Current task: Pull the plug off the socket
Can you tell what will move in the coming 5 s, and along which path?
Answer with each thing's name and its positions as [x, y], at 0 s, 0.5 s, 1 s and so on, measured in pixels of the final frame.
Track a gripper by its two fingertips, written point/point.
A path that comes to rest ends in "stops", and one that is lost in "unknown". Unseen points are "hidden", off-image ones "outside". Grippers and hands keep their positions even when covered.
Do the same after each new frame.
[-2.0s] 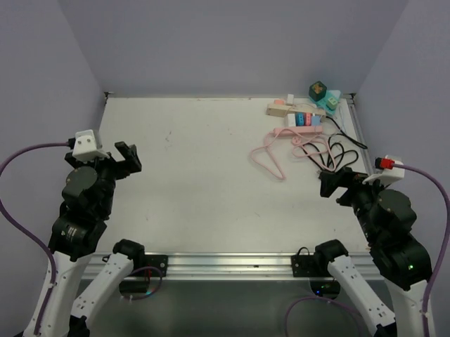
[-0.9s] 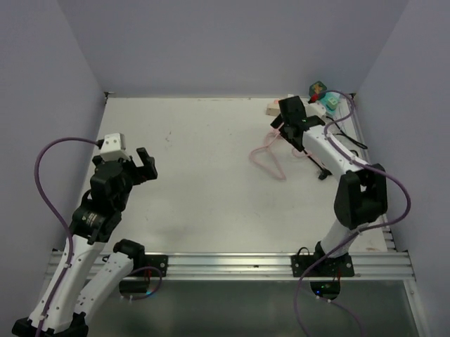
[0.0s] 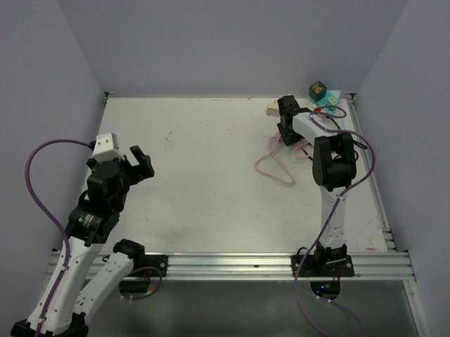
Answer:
pink power strip: hidden hidden [233, 174] [235, 177] [233, 180] [233, 180] [229, 179] [234, 175] [241, 170] [249, 165] [250, 155]
white plug adapter: hidden [276, 149] [226, 186] [225, 189] [224, 189] [224, 189] [218, 187] [213, 180] [209, 170] [204, 161] hidden
bright blue plug adapter: hidden [281, 142] [222, 176] [222, 179] [221, 180] [222, 178] [219, 173] [224, 169] [230, 165] [237, 161] [238, 152]
pink plug adapter: hidden hidden [219, 169] [221, 171] [218, 172] [220, 171] [217, 166] [222, 162] [229, 157] [236, 153] [237, 143]
light blue charger with cable: hidden hidden [219, 162] [219, 163] [217, 165] [218, 163] [215, 159] [221, 154] [230, 149] [239, 145] [238, 134]
robot's left gripper: [121, 164]/[148, 156] [129, 159]/[156, 153] [142, 156]/[168, 153] [161, 171]/[184, 168] [186, 190]/[204, 183] [204, 192]/[221, 184] [211, 189]/[226, 180] [214, 185]/[224, 179] [212, 180]/[221, 173] [205, 165]/[213, 158] [169, 150]/[181, 145]
robot's right gripper: [284, 134]/[289, 143] [282, 161]/[287, 165] [238, 191]/[243, 190] [236, 197]/[244, 194] [236, 200]/[241, 198] [235, 199]/[240, 198] [227, 197]/[232, 197] [225, 197]/[230, 197] [225, 190]/[230, 190] [244, 185]/[249, 186] [247, 176]/[253, 176]

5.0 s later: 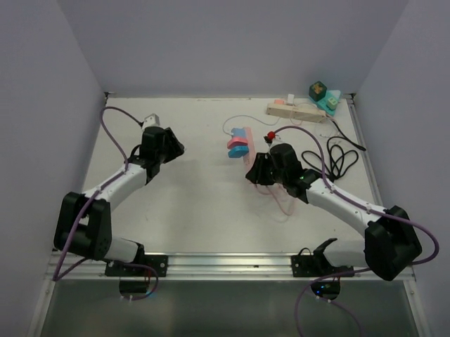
pink power strip: [250, 155] [249, 159] [248, 161] [246, 163] [242, 167] [238, 168] [235, 167] [234, 167] [240, 167] [252, 166] [254, 156]
bright blue plug adapter: [238, 152] [236, 157] [236, 159] [234, 162] [230, 166] [226, 167] [223, 167] [222, 166] [215, 163] [207, 159] hidden
pink plug adapter: [237, 143] [234, 148] [233, 151] [231, 153] [228, 157] [225, 157] [223, 156] [221, 155] [228, 156] [240, 155] [240, 144]
light blue charger with cable: [238, 133] [235, 139] [233, 142] [231, 145] [227, 149] [223, 150] [221, 149] [219, 147] [228, 148] [242, 146] [243, 134]
robot's left gripper: [170, 152]/[182, 146] [164, 138]/[176, 134] [158, 150]/[177, 143] [170, 146]/[188, 138] [203, 165]/[218, 161] [211, 173]/[226, 165] [214, 170]/[227, 160] [217, 167]/[228, 158] [216, 169]/[226, 160] [204, 162]/[213, 153] [185, 143]/[198, 136]
robot's right gripper: [247, 176]/[253, 175] [248, 181]/[253, 180] [247, 182]/[253, 181] [247, 185]/[252, 184] [243, 187]/[248, 187] [238, 188]/[243, 188] [235, 187]/[240, 187] [233, 186]/[238, 186] [234, 188]/[239, 187] [249, 187]/[255, 188] [251, 175]/[257, 175]

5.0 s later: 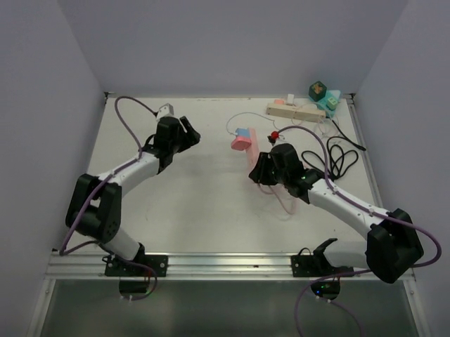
pink power strip: [254, 155] [250, 161] [248, 161] [247, 161] [245, 161] [239, 164] [239, 164] [237, 166] [252, 167] [256, 164] [254, 163]
pink plug adapter: [240, 143] [235, 151] [234, 152] [232, 152] [231, 152] [225, 155] [224, 155] [223, 158] [208, 158] hidden hidden
light blue charger with cable: [243, 133] [236, 141] [235, 142] [233, 142] [231, 142] [225, 143] [224, 144] [222, 146] [239, 148] [244, 145] [241, 144]
robot's left gripper: [185, 141]/[198, 135] [182, 137]/[196, 133] [176, 142]/[194, 137] [179, 140]/[199, 134] [210, 158]/[226, 151] [215, 159]/[230, 150] [218, 157]/[232, 147] [218, 159]/[228, 151] [205, 159]/[214, 151] [178, 159]/[191, 151] [160, 164]/[173, 156]
robot's right gripper: [251, 175]/[256, 175] [248, 182]/[254, 181] [248, 182]/[253, 182] [247, 182]/[253, 182] [244, 182]/[249, 182] [239, 185]/[244, 184] [239, 186]/[244, 185] [239, 186]/[244, 186] [254, 186]/[259, 186] stops

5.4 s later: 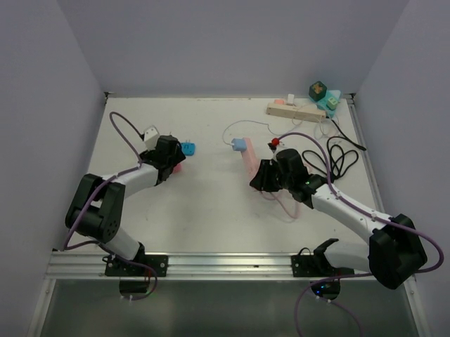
pink power strip: [252, 164] [248, 166] [242, 168] [236, 169] [234, 169] [229, 173] [229, 173] [229, 175] [247, 178] [261, 179] [262, 178]
light blue charger with cable: [239, 145] [235, 148] [228, 150] [222, 151] [220, 150] [219, 152] [220, 151] [220, 152] [216, 152] [202, 153] [191, 154]
robot's left gripper: [159, 164]/[177, 153] [170, 158]/[189, 148] [207, 162]/[222, 153] [213, 159]/[226, 150] [219, 152]/[224, 148] [218, 153]/[223, 150] [219, 153]/[224, 151] [220, 155]/[225, 154] [216, 155]/[221, 155] [203, 151]/[208, 150] [191, 155]/[196, 152]
robot's right gripper: [251, 183]/[256, 183] [249, 186]/[254, 186] [243, 188]/[249, 188] [238, 189]/[243, 189] [235, 189]/[240, 188] [230, 189]/[247, 187] [223, 174]/[240, 172] [225, 175]/[230, 174] [235, 174]/[240, 174] [257, 180]/[263, 181] [257, 178]/[263, 178]

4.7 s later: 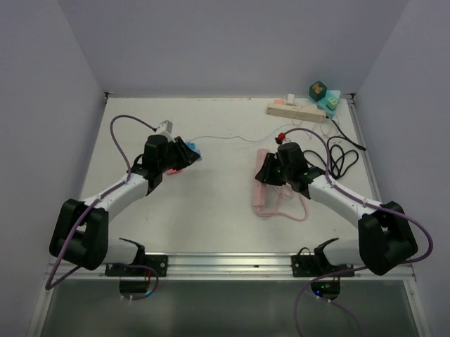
pink power strip: [261, 178] [262, 178] [264, 186] [261, 184] [272, 174] [307, 180] [312, 181] stops
beige power strip with plugs: [296, 112] [296, 112] [296, 112] [296, 112] [296, 112] [296, 112] [296, 112] [296, 112] [296, 113] [294, 116] [287, 134]
robot's left gripper: [194, 157]/[199, 155] [189, 154]/[194, 151] [181, 160]/[193, 153] [162, 149]/[182, 141] [136, 163]/[159, 157] [132, 163]/[156, 156] [134, 162]/[159, 156] [137, 164]/[161, 159] stops
robot's right gripper: [257, 177]/[263, 178] [258, 178]/[264, 179] [260, 186]/[265, 187] [256, 184]/[262, 185] [270, 174]/[276, 176] [309, 178]/[319, 184] [311, 129]/[325, 139] [295, 104]/[309, 111] [284, 96]/[299, 100] [283, 104]/[297, 106] [265, 129]/[277, 128]

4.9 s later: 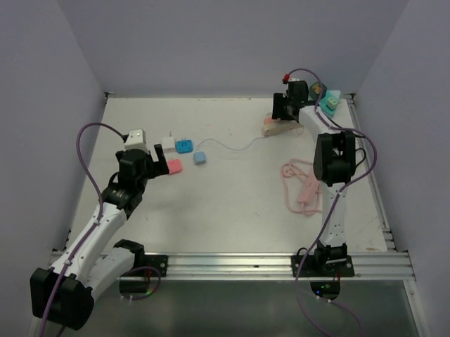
light blue charger with cable: [200, 158] [205, 163] [210, 168] stops
beige power strip with plugs: [290, 125] [279, 159] [281, 170] [281, 170] [281, 169] [263, 160] [238, 128] [254, 161] [257, 172] [253, 170] [250, 170]
robot's left gripper: [139, 163]/[164, 159] [141, 161]/[165, 157] [142, 160]/[166, 156] [143, 160]/[167, 157] [143, 161]/[167, 157] [156, 164]/[179, 162] [166, 152]/[187, 151] [172, 154]/[192, 153] [199, 166]/[217, 166] [224, 167]/[241, 166] [229, 151]/[244, 149]
robot's right gripper: [272, 117]/[285, 117] [258, 153]/[270, 151] [275, 152]/[288, 157] [278, 161]/[288, 166] [280, 164]/[286, 168] [262, 158]/[268, 160] [235, 125]/[240, 126] [249, 146]/[254, 146] [253, 172]/[259, 172] [250, 168]/[255, 168] [246, 168]/[251, 168]

